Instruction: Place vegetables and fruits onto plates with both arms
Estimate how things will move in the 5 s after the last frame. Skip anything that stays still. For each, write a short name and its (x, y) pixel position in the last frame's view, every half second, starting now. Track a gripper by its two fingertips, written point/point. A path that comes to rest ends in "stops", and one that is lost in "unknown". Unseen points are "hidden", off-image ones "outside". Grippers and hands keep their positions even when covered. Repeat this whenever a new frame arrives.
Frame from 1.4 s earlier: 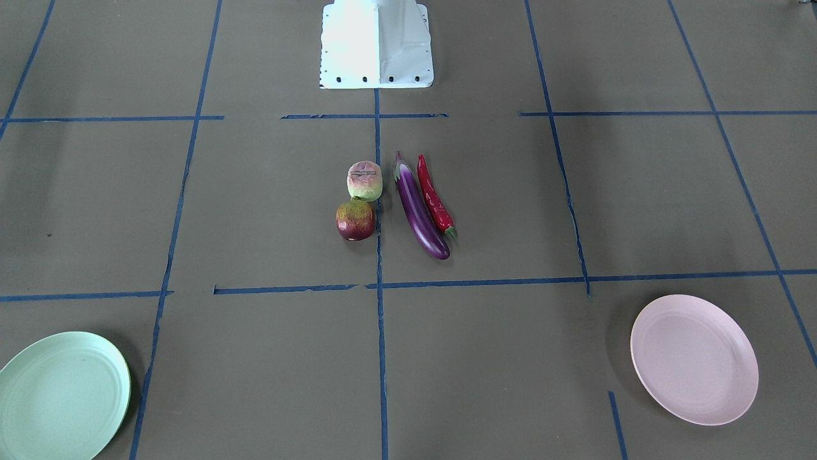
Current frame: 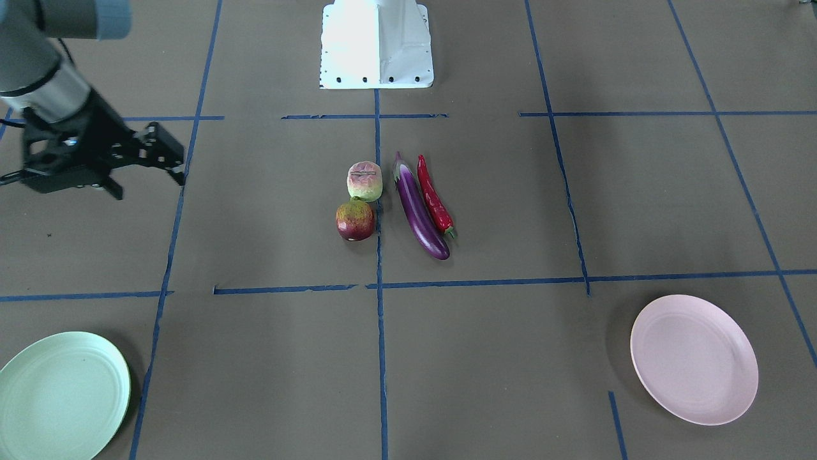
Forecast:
red pomegranate: (356, 220) (356, 220) (356, 220) (356, 220) (357, 221) (330, 243) (242, 295) (135, 331) (35, 366) (37, 378) (35, 388)
robot's right gripper: (181, 182)/(124, 195) (326, 194)/(275, 201) (375, 215)/(326, 218) (375, 220)/(329, 222) (376, 221)/(333, 223) (367, 238)/(327, 240) (243, 297)/(194, 307) (80, 344)/(28, 364) (55, 354)/(7, 372) (77, 353)/(18, 373) (181, 310)/(124, 326)

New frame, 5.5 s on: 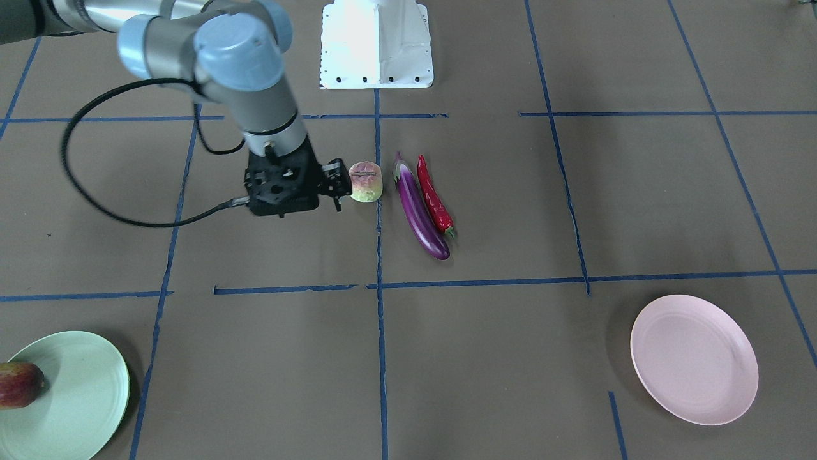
pale pink-green peach: (365, 181) (365, 181) (365, 181) (353, 197) (330, 226) (307, 255) (258, 289) (184, 329) (111, 368) (77, 386) (79, 383)
robot's right gripper: (334, 211)/(281, 218) (386, 166)/(340, 168) (386, 163)/(342, 164) (389, 175)/(347, 176) (389, 184)/(355, 186) (357, 223)/(320, 226) (236, 313)/(191, 322) (123, 379)/(74, 392) (94, 375)/(46, 388) (91, 370)/(27, 387) (15, 332)/outside

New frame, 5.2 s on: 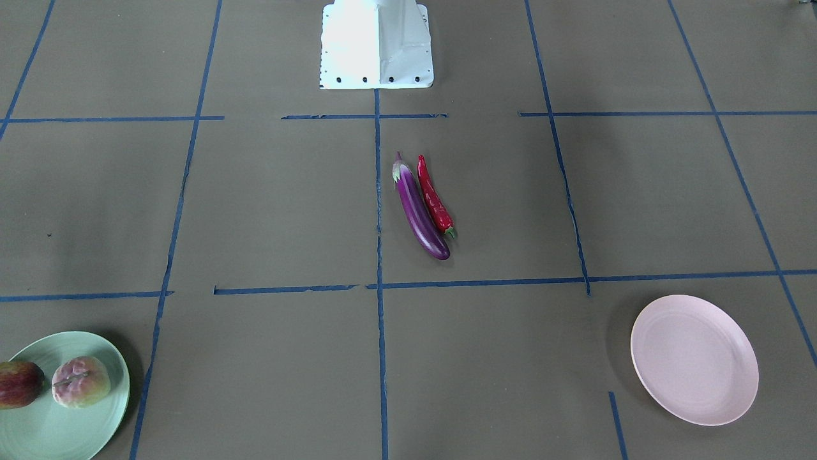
purple eggplant: (419, 210) (419, 210) (419, 210) (419, 210) (419, 210) (418, 210) (415, 211) (431, 222) (456, 237) (519, 272) (592, 312)
robot's left gripper: outside outside/(770, 171) (640, 199)/(594, 190) (519, 207)/(474, 214) (439, 210)/(400, 222) (419, 202)/(385, 212) (420, 201)/(387, 211) (416, 203)/(394, 210) (438, 218)/(421, 223) (591, 288)/(570, 290) (710, 351)/(692, 351)

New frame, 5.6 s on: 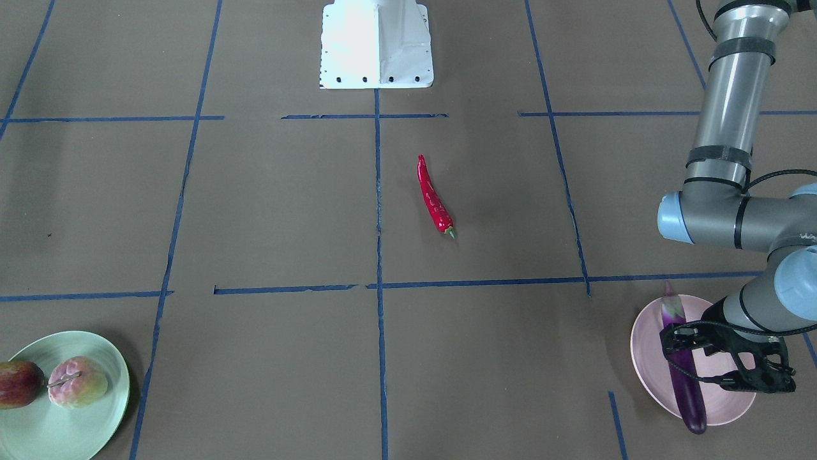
red chili pepper: (435, 199) (435, 199) (435, 199) (435, 199) (435, 199) (435, 199) (490, 226) (593, 278) (670, 319) (697, 342) (719, 362)
robot's left gripper: (701, 351)/(669, 349) (701, 337)/(649, 337) (584, 253)/(537, 259) (485, 203)/(443, 213) (455, 191)/(418, 201) (450, 198)/(423, 205) (448, 210)/(437, 213) (540, 262)/(526, 264) (709, 328)/(693, 329) (748, 356)/(733, 357) (751, 355)/(714, 356)

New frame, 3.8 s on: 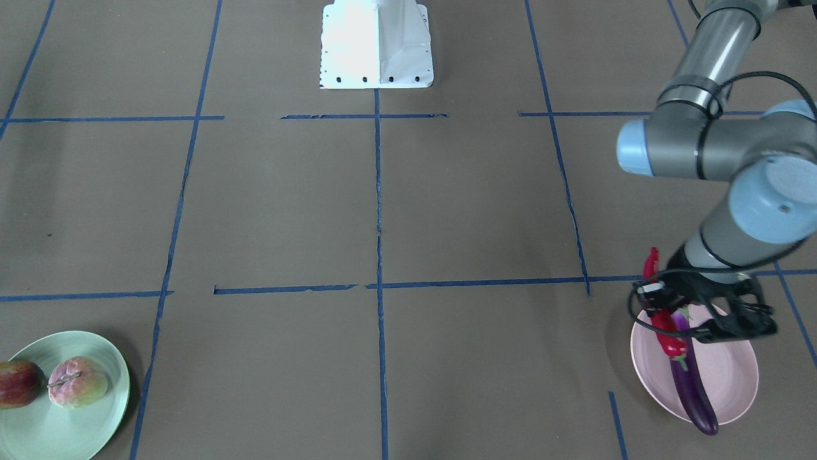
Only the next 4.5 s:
red chili pepper: (661, 312) (688, 335) (715, 357) (713, 364) stops
robot's left gripper: (659, 310)/(644, 311) (748, 353)/(733, 354) (748, 356)/(719, 357) (780, 347)/(728, 345) outside outside outside/(811, 140) outside/(813, 135) stops

